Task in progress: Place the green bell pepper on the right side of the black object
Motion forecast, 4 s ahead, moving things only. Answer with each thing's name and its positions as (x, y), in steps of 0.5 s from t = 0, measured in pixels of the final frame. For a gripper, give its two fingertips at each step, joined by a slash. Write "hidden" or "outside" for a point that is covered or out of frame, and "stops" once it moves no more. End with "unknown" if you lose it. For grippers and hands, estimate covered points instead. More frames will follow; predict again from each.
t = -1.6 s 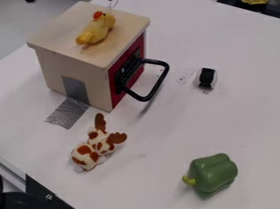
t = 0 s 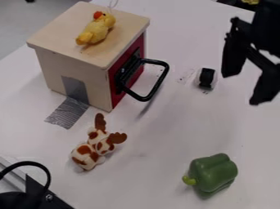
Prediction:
green bell pepper: (212, 174) (212, 174) (212, 174) (211, 175) (210, 176) (219, 146) (236, 101) (240, 85) (235, 82)
black robot gripper: (224, 76)/(252, 103) (204, 131)/(232, 168) (196, 149)/(221, 188) (192, 158)/(216, 195) (192, 164)/(215, 198) (202, 134)/(226, 165) (219, 92)/(245, 117) (223, 79)/(250, 98) (218, 78)/(247, 93)

